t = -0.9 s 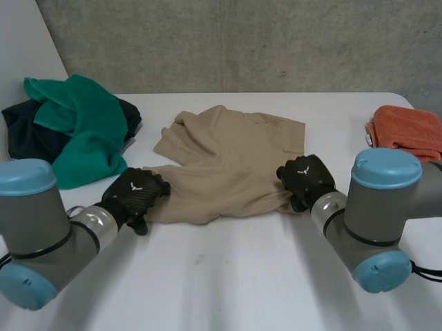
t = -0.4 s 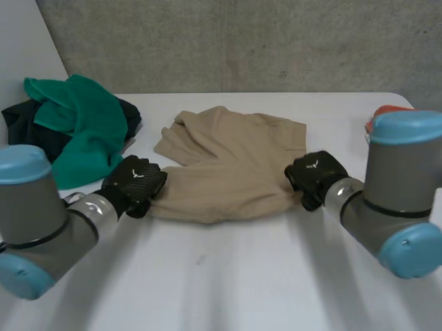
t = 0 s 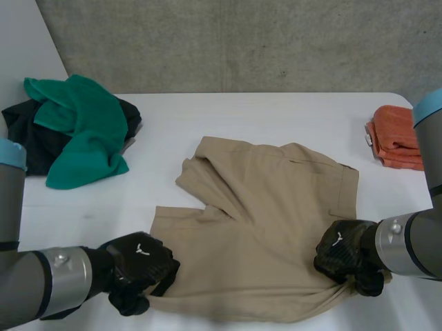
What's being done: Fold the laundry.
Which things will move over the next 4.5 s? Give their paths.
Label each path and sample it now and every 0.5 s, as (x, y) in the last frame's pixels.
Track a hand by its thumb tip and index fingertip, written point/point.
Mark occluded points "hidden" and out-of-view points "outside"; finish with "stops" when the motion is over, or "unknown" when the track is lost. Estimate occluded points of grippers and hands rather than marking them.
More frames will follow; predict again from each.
khaki shorts: (259, 234) (252, 114) (252, 156) (252, 199) (250, 226) (249, 227) (247, 226) (247, 220) (251, 211) (254, 203)
left black-gloved robot hand: (144, 305)/(157, 293) (142, 48)/(155, 38) (146, 152)/(167, 132) (151, 256)/(178, 226) (160, 252)/(186, 219) (180, 179)/(193, 160) (164, 183)/(177, 170) (155, 215)/(171, 200) (168, 259)/(182, 241) (178, 294)/(191, 274)
right black-gloved robot hand: (361, 289)/(340, 280) (342, 69)/(332, 50) (348, 145)/(336, 129) (355, 221)/(340, 208) (353, 262)/(337, 249) (347, 254)/(331, 241) (347, 256)/(331, 242) (347, 241)/(333, 228) (347, 214)/(337, 201) (348, 192)/(340, 179)

